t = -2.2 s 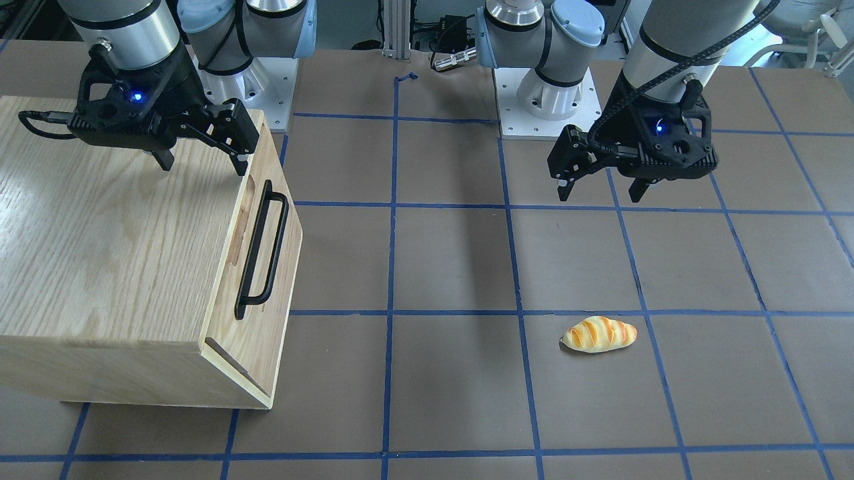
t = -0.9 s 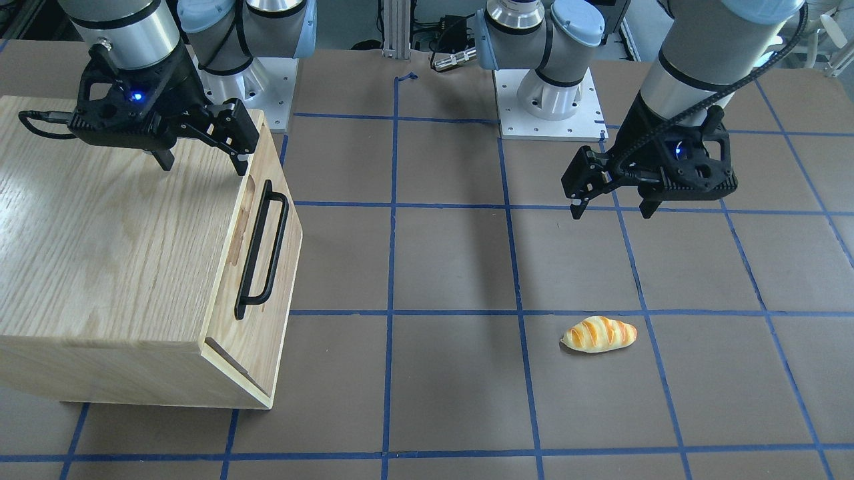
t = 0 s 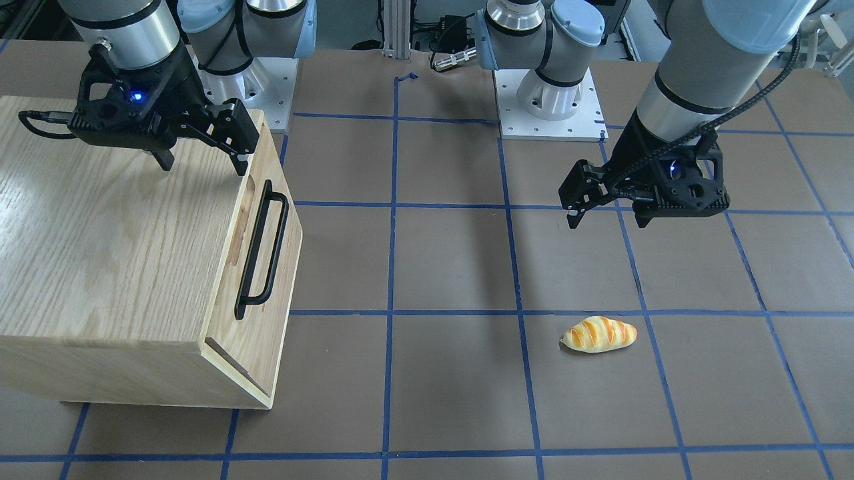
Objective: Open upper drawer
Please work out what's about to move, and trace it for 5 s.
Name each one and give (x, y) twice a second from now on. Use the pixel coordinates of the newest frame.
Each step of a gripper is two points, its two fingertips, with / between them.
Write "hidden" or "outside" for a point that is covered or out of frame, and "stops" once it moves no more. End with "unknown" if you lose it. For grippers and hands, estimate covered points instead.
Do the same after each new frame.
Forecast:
robot's left gripper: (634, 223)/(573, 224) (634, 222)/(572, 224) (632, 223)/(568, 223) (567, 236)/(503, 236) (463, 250)/(399, 246) (389, 262)/(325, 258) (349, 262)/(285, 258) (335, 257)/(272, 253) (329, 254)/(266, 250) (330, 258)/(268, 254) (337, 262)/(276, 259)

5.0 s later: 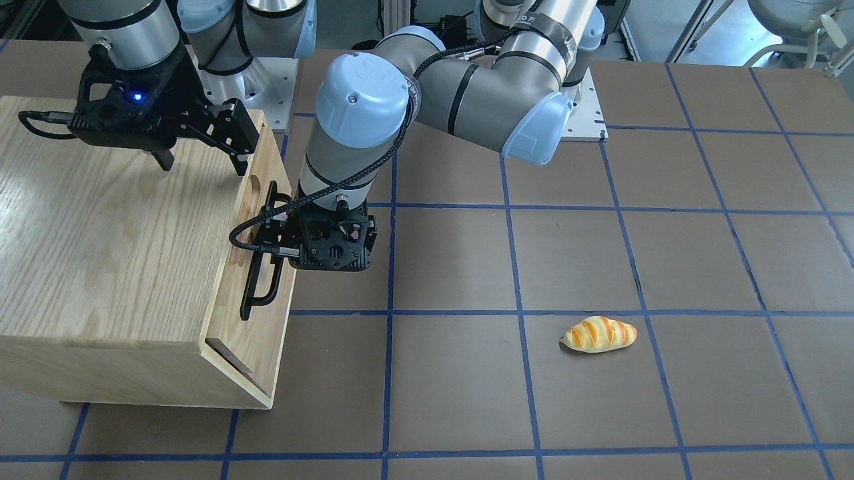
wooden drawer with black handle: (159, 251) (169, 251) (180, 251) (194, 251) (217, 251) (240, 251) (254, 251) (268, 251) (274, 251) (280, 251) (282, 251)
robot's left gripper: (337, 262)/(276, 259) (345, 258)/(284, 256) (354, 254)/(292, 253) (370, 260)/(309, 259) (388, 262)/(328, 264) (415, 264)/(355, 266) (429, 268)/(369, 271) (440, 269)/(381, 272) (451, 268)/(392, 273) (454, 256)/(395, 262) (469, 232)/(406, 238)

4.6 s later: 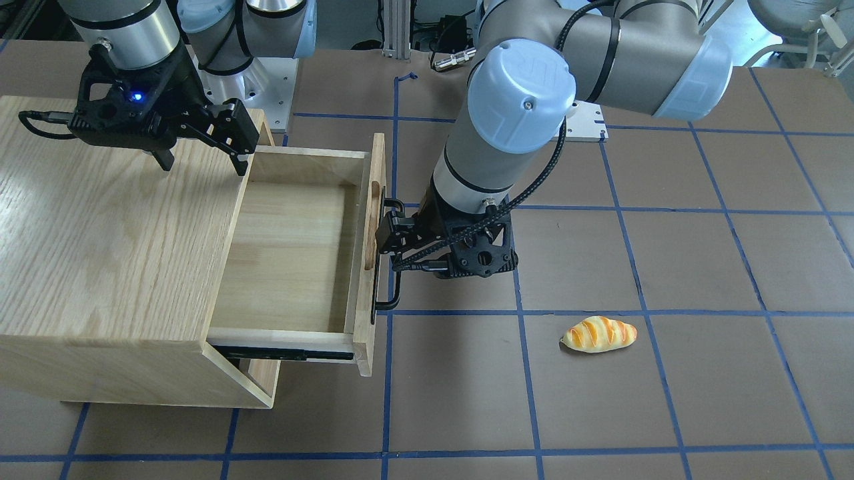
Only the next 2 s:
robot's left gripper: (456, 250)/(396, 257) (479, 228)/(415, 234) (558, 219)/(491, 221) (649, 218)/(582, 219) (660, 194)/(592, 195)

